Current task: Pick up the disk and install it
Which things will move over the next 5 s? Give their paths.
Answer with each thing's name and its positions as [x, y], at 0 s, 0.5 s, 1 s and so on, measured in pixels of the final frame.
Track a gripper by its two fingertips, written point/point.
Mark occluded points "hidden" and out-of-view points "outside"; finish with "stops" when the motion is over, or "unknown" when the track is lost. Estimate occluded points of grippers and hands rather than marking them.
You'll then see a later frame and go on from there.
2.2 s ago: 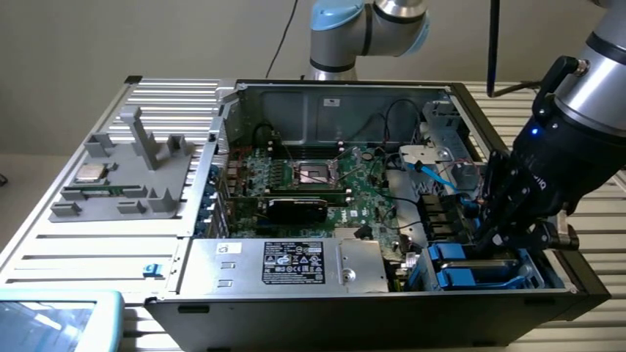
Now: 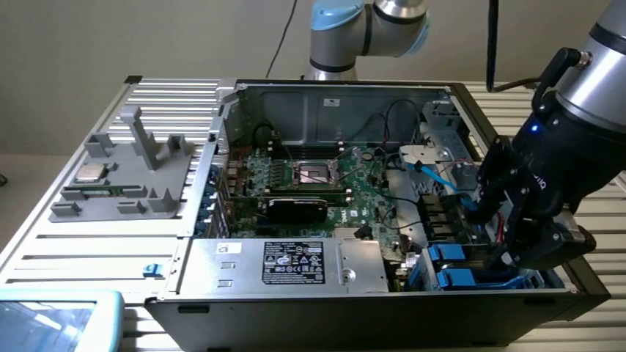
gripper: [493, 264]/[476, 223] [499, 267]/[481, 224] [509, 258]/[489, 214] [522, 245]/[499, 201] [535, 234]/[509, 190] [539, 232]/[513, 187] [539, 232]/[513, 187] [539, 232]/[513, 187] [536, 232]/[510, 188] [531, 237]/[504, 193] [524, 239]/[504, 207]

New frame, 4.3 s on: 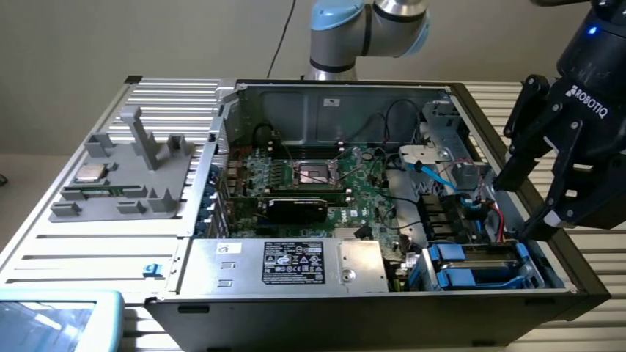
gripper: [532, 234]/[505, 190] [528, 238]/[504, 201] [524, 243]/[503, 211] [522, 244]/[501, 212] [521, 240]/[501, 209] [521, 238]/[501, 207] [517, 223]/[498, 195] [512, 211]/[495, 186] [514, 211]/[496, 185] [516, 214]/[497, 188] [512, 219]/[495, 194]

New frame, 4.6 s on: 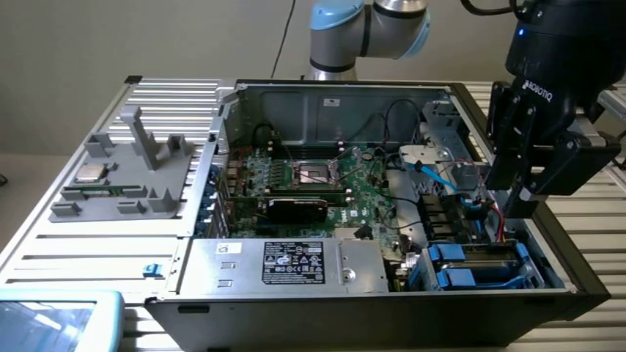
gripper: [516, 215]/[497, 189] [511, 220]/[494, 195] [507, 225]/[491, 200] [498, 224]/[482, 199] [490, 221]/[476, 197] [484, 223]/[471, 199] [478, 220]/[470, 205] stops

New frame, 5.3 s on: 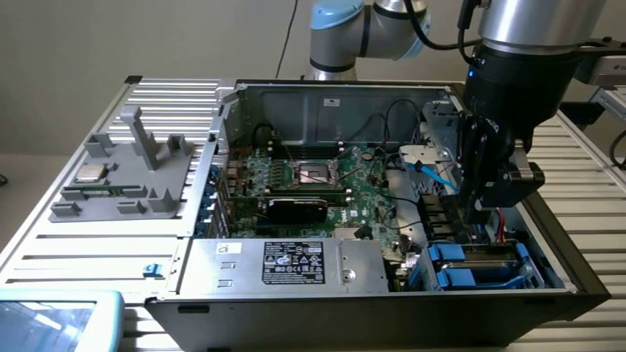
gripper: [474, 221]/[467, 207] [474, 221]/[467, 208] [473, 219]/[468, 210] [473, 219]/[468, 210] [472, 216]/[470, 213] [472, 216]/[470, 213] [472, 216]/[470, 213] [472, 216]/[470, 213] [473, 219]/[471, 215] [478, 222]/[476, 218] [485, 223]/[483, 220]

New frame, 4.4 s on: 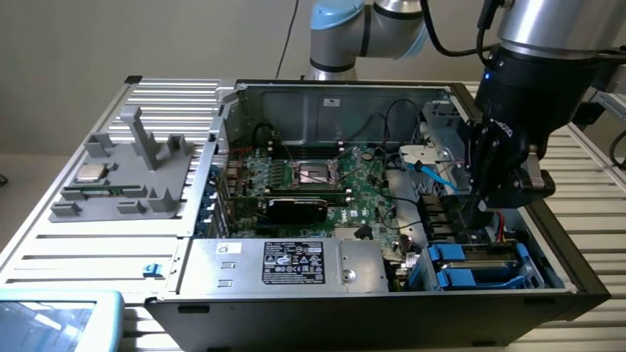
gripper: [476, 221]/[474, 218] [484, 223]/[482, 219] [488, 227]/[486, 223] [491, 235]/[489, 231] [493, 242]/[491, 238] [490, 242]/[488, 238] [486, 242]/[485, 238] stops

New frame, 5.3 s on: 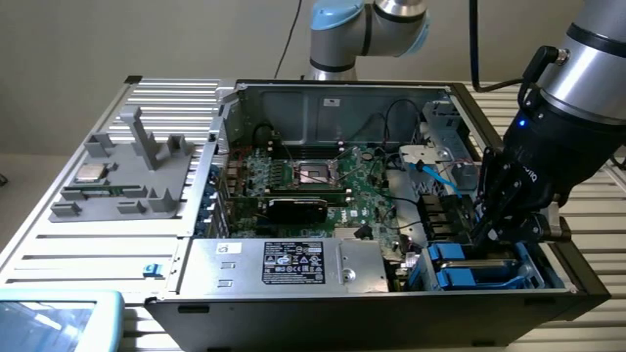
gripper: [482, 245]/[480, 241] [482, 246]/[480, 242] [482, 250]/[478, 239] [494, 249]/[481, 221] [506, 243]/[486, 202] [512, 239]/[489, 195] [512, 239]/[489, 195] [512, 239]/[489, 195] [512, 239]/[489, 195] [512, 239]/[489, 195] [508, 235]/[490, 202]

